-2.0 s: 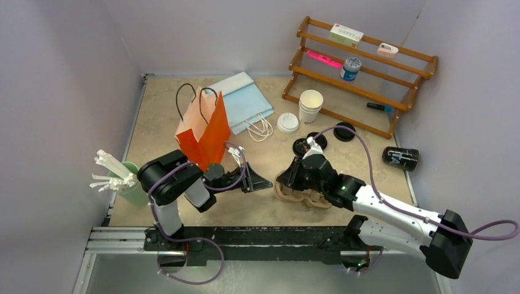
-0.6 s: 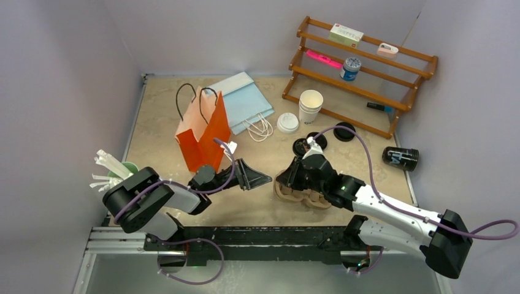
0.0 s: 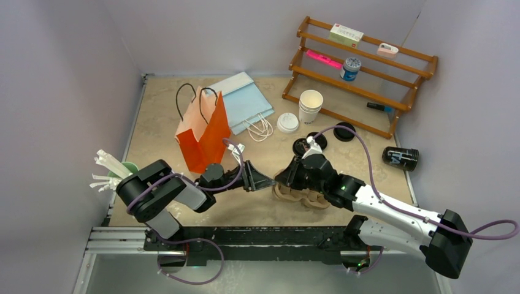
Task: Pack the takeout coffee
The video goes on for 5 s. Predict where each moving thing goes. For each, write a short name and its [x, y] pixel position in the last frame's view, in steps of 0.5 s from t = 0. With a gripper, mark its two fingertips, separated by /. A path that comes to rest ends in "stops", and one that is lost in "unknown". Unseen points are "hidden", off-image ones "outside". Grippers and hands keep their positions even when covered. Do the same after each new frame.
robot's right gripper: [276, 178]/[279, 178] [276, 178]/[278, 179] [276, 178]/[280, 179] [280, 179]/[281, 179] [282, 179]/[283, 180] [278, 180]/[280, 180] [279, 180]/[280, 180] [281, 179]/[283, 180] [277, 174]/[288, 177] [291, 184]/[311, 188] [299, 190]/[309, 192]

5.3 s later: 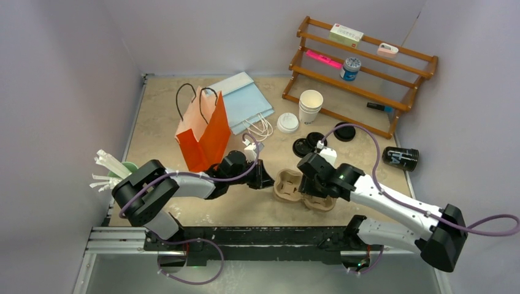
brown pulp cup carrier: [305, 190] [305, 188] [305, 184] [303, 184] [302, 185] [300, 185] [300, 184] [299, 183] [312, 167] [329, 147] [330, 147]
brown pulp cup carrier: [304, 192] [305, 191] [304, 188] [302, 188] [300, 189] [299, 189] [298, 190] [297, 190] [312, 185] [331, 179] [343, 180]
robot's left gripper: [274, 182]/[275, 182] [276, 180]/[277, 181] [272, 178]/[274, 179] [263, 176]/[270, 178] [266, 180]/[272, 181] [262, 176]/[271, 178] [264, 183]/[273, 184] [273, 182]/[274, 182] [270, 176]/[272, 177] [302, 173]/[304, 173] [294, 160]/[308, 164]
robot's right gripper: [301, 188]/[310, 190] [303, 184]/[312, 187] [306, 181]/[314, 185] [304, 185]/[310, 188] [302, 185]/[308, 188] [300, 184]/[307, 187] [299, 186]/[306, 188] [299, 183]/[305, 186] [313, 166]/[319, 170] [332, 143]/[340, 146] [331, 147]/[339, 151]

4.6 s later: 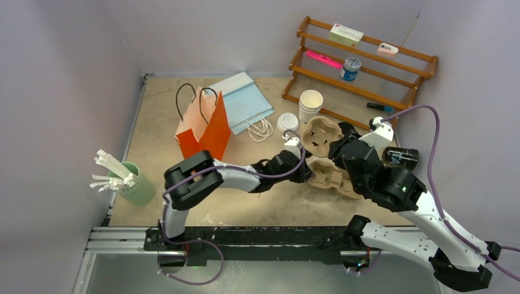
orange paper bag: [204, 132] [204, 132] [204, 132] [204, 132] [204, 132] [206, 135] [212, 141] [229, 153] [248, 166] [262, 175] [262, 177]
brown pulp cup carrier: [332, 143] [325, 147] [301, 150] [286, 155] [285, 156] [286, 156] [297, 136] [288, 135] [271, 142] [261, 158] [266, 154]
robot's left gripper: [310, 172]/[313, 173] [289, 154]/[303, 157] [237, 128]/[250, 131] [165, 101]/[182, 100] [170, 112]/[189, 112] [186, 113]/[188, 113] [194, 120]/[195, 120] [224, 145]/[225, 145] [250, 155]/[250, 155] [253, 150]/[254, 150] [253, 151]/[254, 151]
robot's right gripper: [332, 143]/[340, 146] [329, 149]/[337, 152] [298, 149]/[306, 149] [284, 152]/[292, 151] [283, 154]/[290, 152] [283, 154]/[290, 152] [298, 129]/[306, 128] [307, 124]/[316, 123] [279, 120]/[285, 116] [261, 157]/[263, 153] [258, 157]/[261, 156]

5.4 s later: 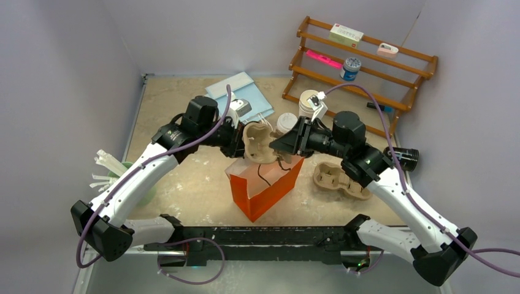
orange paper bag: [263, 179] [265, 178] [266, 177] [266, 177] [266, 177] [266, 176] [264, 175] [263, 175] [263, 178] [271, 180] [274, 180]
robot's left gripper: [253, 152]/[253, 153] [242, 145]/[248, 149] [226, 143]/[230, 146] [237, 152]/[241, 155] [257, 161]/[261, 166] [253, 155]/[262, 162] [258, 158]/[264, 163] [267, 167]/[268, 168] [268, 177]/[269, 179] [254, 167]/[259, 176] [241, 163]/[250, 170]

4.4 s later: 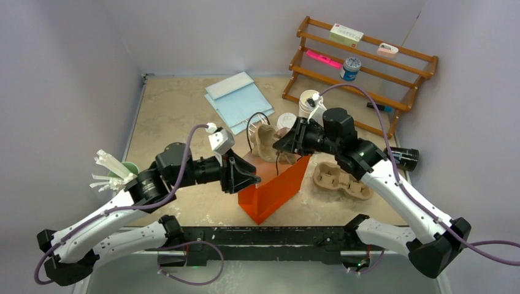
orange paper bag: [271, 180] [274, 180] [275, 179] [275, 173] [274, 164] [272, 159] stops
brown pulp cup carrier: [275, 145] [277, 148] [279, 149] [283, 150] [282, 153] [277, 155] [272, 151] [272, 154] [272, 157] stops
robot's left gripper: [257, 168]/[261, 178] [241, 162]/[249, 169] [249, 166]/[257, 171] [251, 163]/[252, 163] [251, 156]/[252, 156] [255, 151]/[256, 151] [248, 144]/[249, 144] [247, 142]/[248, 143] [240, 139]/[245, 142] [262, 153]/[264, 159] [270, 151]/[274, 161]
robot's right gripper: [275, 144]/[279, 145] [277, 148]/[281, 148] [278, 149]/[283, 148] [284, 148]/[289, 146] [283, 153]/[289, 150] [279, 153]/[285, 149] [272, 147]/[278, 143] [275, 149]/[281, 145] [272, 156]/[278, 152] stops

